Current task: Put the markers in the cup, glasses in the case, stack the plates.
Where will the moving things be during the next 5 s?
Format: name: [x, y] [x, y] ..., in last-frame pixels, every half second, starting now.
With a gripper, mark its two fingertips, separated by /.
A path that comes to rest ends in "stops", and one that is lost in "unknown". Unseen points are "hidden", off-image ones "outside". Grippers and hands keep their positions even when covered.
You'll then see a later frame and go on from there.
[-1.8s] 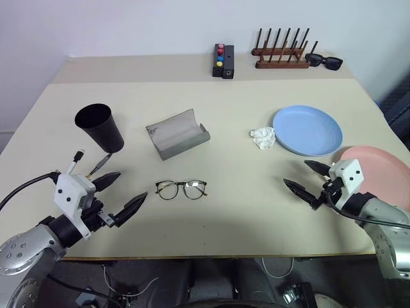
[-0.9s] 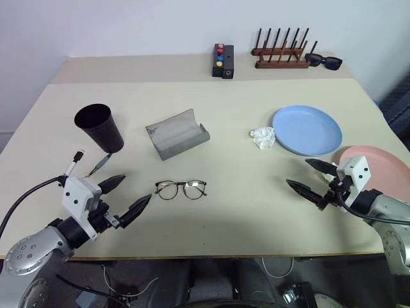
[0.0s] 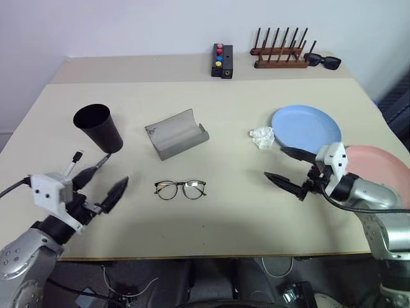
gray pen: [94, 170] [93, 171] [91, 171] [90, 172] [89, 174] [87, 177] [86, 180] [95, 164] [85, 134] [63, 94] [40, 77]
white marker with black cap: [71, 167] [69, 168] [68, 169] [67, 169] [65, 170] stops
left gripper: [98, 167]/[128, 176] [92, 169]/[116, 174] [87, 170]/[103, 172] [86, 173]/[99, 173] [89, 173]/[97, 173] [91, 172]/[96, 174] [92, 173]/[95, 175] [99, 157]/[101, 160] [87, 128]/[90, 130] [62, 90]/[66, 90] [40, 73]/[44, 74]
right gripper: [280, 149]/[264, 173] [264, 143]/[252, 170] [248, 138]/[241, 167] [234, 133]/[231, 164] [235, 134]/[231, 164] [236, 134]/[231, 165] [236, 134]/[231, 165] [234, 128]/[226, 158] [228, 124]/[220, 153] [220, 120]/[213, 150] [221, 122]/[213, 150]

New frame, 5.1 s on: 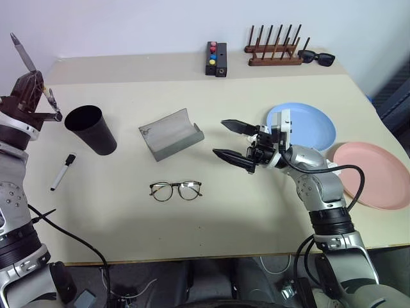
gray pen: [35, 74] [43, 86] [59, 87] [88, 118] [94, 126] stops
left gripper: [36, 71]/[40, 71] [42, 81]/[47, 81] [58, 83]/[62, 83] [49, 84]/[80, 85] outside outside outside [50, 171]/[61, 171] [60, 176]/[70, 177] [63, 175]/[70, 176] [62, 174]/[65, 176]
right gripper: [221, 122]/[213, 150] [221, 122]/[213, 151] [222, 122]/[213, 150] [222, 120]/[213, 149] [217, 131]/[210, 161] [211, 144]/[208, 178] [212, 148]/[209, 180] [212, 145]/[208, 178] [213, 143]/[209, 176] stops

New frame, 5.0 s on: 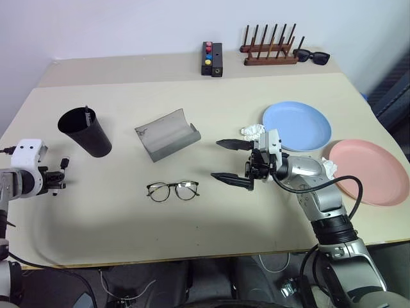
white marker with black cap: [60, 176] hidden [4, 73] [19, 69] [35, 71] [41, 79] [73, 108] hidden hidden hidden hidden
left gripper: [62, 174]/[65, 176] outside [1, 69]/[4, 69] [19, 68]/[23, 69] [36, 71]/[41, 71] [40, 77]/[47, 77] [37, 83]/[58, 83] [46, 75]/[73, 78] [55, 67]/[89, 72] [88, 70]/[119, 79] [132, 89]/[155, 103]
right gripper: [216, 142]/[211, 174] [214, 129]/[207, 161] [214, 122]/[206, 153] [215, 116]/[205, 146] [215, 115]/[205, 143] [216, 116]/[205, 144] [216, 116]/[206, 144] [220, 117]/[209, 144] [225, 118]/[212, 144] [233, 122]/[219, 147] [243, 128]/[229, 152]

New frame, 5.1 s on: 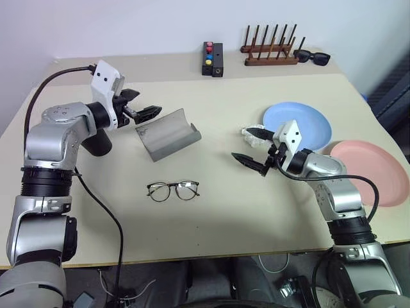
gray glasses case: [168, 135] [169, 134] [170, 133] [170, 133] [170, 133] [170, 133] [171, 134] [177, 134] [180, 137] [175, 156] [172, 153]
left gripper: [140, 93]/[162, 108] [153, 113]/[167, 131] [165, 125]/[173, 146] [166, 130]/[172, 150] [167, 136]/[171, 149] [168, 142]/[170, 148] [167, 145]/[168, 152] [168, 144]/[170, 150] [166, 146]/[167, 151] [161, 169]/[162, 175] [159, 167]/[161, 172]
right gripper: [245, 129]/[231, 153] [250, 137]/[236, 161] [247, 141]/[234, 167] [247, 139]/[234, 165] [247, 140]/[234, 165] stops

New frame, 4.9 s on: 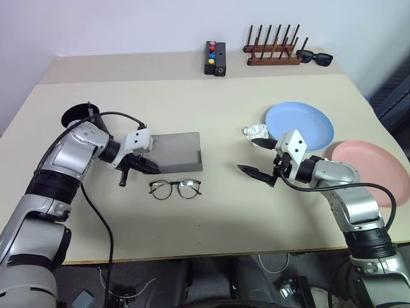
left gripper: [159, 167]/[161, 173] [158, 166]/[160, 171] [160, 160]/[158, 183] [160, 153]/[160, 173] [164, 158]/[163, 170] [169, 170]/[168, 179] [174, 181]/[172, 187] [176, 184]/[175, 188] [178, 184]/[177, 188] stops

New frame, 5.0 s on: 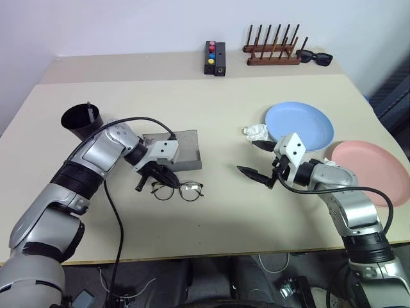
round-framed eyeglasses: [177, 191] [179, 190] [179, 154] [173, 149] [172, 150] [172, 150] [174, 150] stops
left gripper: [180, 184]/[179, 188] [182, 184]/[181, 187] [182, 148]/[181, 152] [174, 139]/[174, 145] [176, 142]/[176, 146] [170, 147]/[169, 151] [172, 146]/[171, 150] [175, 139]/[175, 143] [173, 143]/[173, 148] [173, 145]/[172, 152] [176, 140]/[173, 156]

